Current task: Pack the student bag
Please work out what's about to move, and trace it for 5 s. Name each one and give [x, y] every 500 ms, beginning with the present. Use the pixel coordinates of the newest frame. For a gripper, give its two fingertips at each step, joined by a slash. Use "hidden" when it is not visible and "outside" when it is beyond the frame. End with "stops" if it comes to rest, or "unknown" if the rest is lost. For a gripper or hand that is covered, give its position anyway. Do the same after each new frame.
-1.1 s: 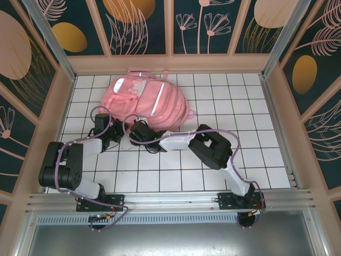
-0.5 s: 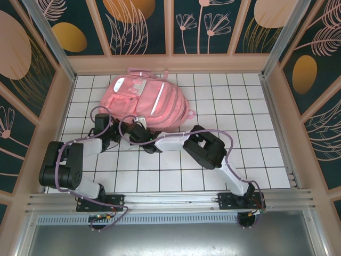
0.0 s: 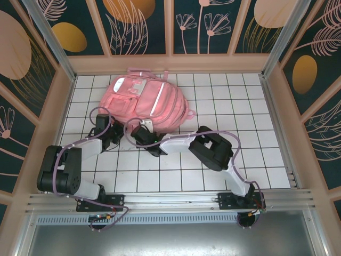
pink backpack: [144, 103] [142, 103] [141, 103] [140, 103] [139, 102] [137, 104] [131, 109] [124, 109] [126, 107] [128, 106] [129, 105]
robot's left gripper: [124, 129]/[124, 129] [116, 129]/[116, 129] [109, 128]/[112, 123] [130, 140]/[133, 133] [148, 134]/[152, 127] [145, 132]/[145, 132] [128, 137]/[128, 137] [105, 135]/[105, 135] [95, 132]/[102, 124] [117, 143]/[121, 134] [123, 135]/[123, 135]
robot's right gripper: [143, 136]/[144, 136] [172, 133]/[173, 133] [176, 129]/[176, 129] [158, 138]/[159, 138] [158, 140]/[158, 140] [162, 136]/[163, 136] [173, 123]/[173, 123] [151, 138]/[151, 138] [134, 142]/[134, 142] stops

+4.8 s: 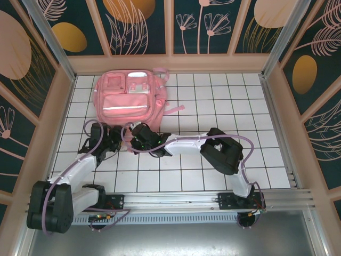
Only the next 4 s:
pink backpack: [129, 105] [128, 105] [127, 106] [126, 107] [131, 107] [135, 108] stops
robot's left gripper: [122, 139]/[125, 131] [121, 137]/[121, 137] [119, 139]/[119, 139] [120, 137]/[120, 137] [126, 137]/[126, 137] [152, 133]/[154, 131] [132, 108]/[149, 99] [80, 136]/[97, 125] [85, 122]/[104, 115]
robot's right gripper: [134, 142]/[134, 142] [140, 140]/[140, 140] [168, 117]/[168, 117] [166, 108]/[167, 108] [187, 103]/[196, 104] [202, 103]/[217, 106] [218, 108]/[236, 114] [235, 118]/[254, 124] [234, 116]/[252, 120]

